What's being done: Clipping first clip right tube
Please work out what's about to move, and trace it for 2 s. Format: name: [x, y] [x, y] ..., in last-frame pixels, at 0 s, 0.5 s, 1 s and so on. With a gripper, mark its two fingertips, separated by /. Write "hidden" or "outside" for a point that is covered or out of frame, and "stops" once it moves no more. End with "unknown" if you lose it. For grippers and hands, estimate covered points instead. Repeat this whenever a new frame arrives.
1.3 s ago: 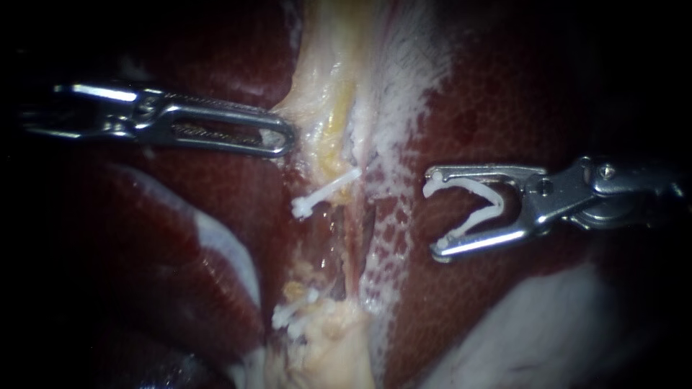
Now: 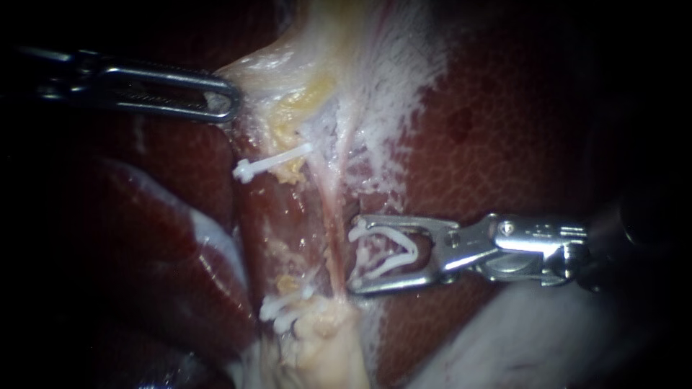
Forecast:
white surgical clip: [382, 252] [358, 263] [348, 293] [343, 289] [337, 284]
right gripper: [355, 223]/[350, 289] [330, 232]/[323, 297] [322, 268]/[314, 330] [315, 276]/[308, 313] [308, 284]/[302, 296]

